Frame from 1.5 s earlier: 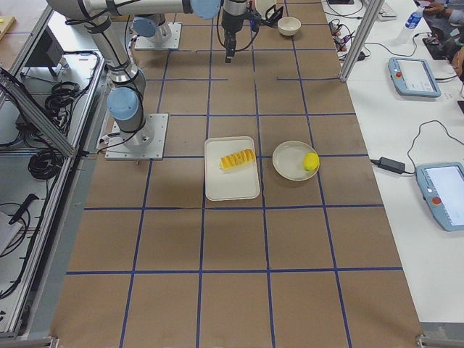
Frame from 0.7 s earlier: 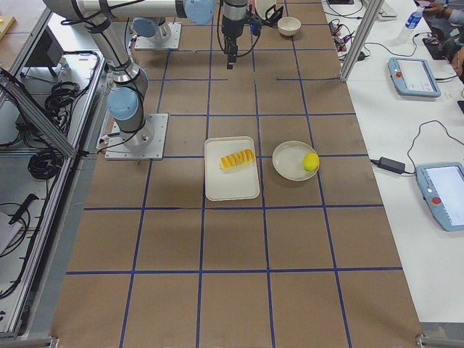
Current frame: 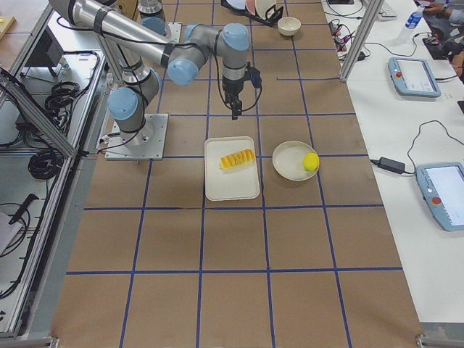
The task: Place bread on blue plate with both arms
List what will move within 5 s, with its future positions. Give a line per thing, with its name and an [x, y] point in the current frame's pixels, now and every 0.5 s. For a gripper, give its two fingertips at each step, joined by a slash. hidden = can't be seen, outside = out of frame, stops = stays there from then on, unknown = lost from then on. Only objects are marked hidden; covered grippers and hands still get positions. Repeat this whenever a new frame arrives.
ridged yellow bread: [238, 159] [238, 159] [238, 159] [237, 154] [236, 135] [234, 116] [231, 97] [226, 78] [223, 65] stops
left gripper: [234, 120]/[236, 115] [238, 136]/[238, 129] [243, 152]/[241, 144] [245, 158]/[241, 150] [241, 138]/[239, 131] [236, 118]/[236, 111] [232, 98]/[233, 92] [227, 78]/[228, 73] [223, 66]/[225, 61] stops

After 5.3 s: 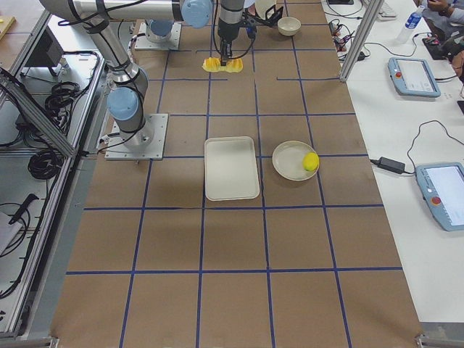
ridged yellow bread: [223, 65] [223, 65] [223, 65] [226, 64] [233, 63] [240, 61] [251, 64] [261, 69] [261, 77] stops
blue plate: [243, 1] [248, 22] [252, 44] [254, 58] [256, 66] [257, 75] stops
left gripper: [223, 66]/[225, 61] [223, 66]/[225, 61] [223, 66]/[225, 61] [227, 65]/[228, 60] [234, 64]/[235, 59] [240, 63]/[242, 58] [252, 66]/[253, 61] [262, 71]/[262, 65] [262, 77]/[262, 71] [254, 75]/[255, 69] [244, 72]/[245, 66]
right gripper: outside [254, 14]/[256, 11] [258, 34]/[260, 30] [263, 45]/[264, 41] [267, 46]/[267, 42] [271, 48]/[271, 44] outside outside outside outside outside

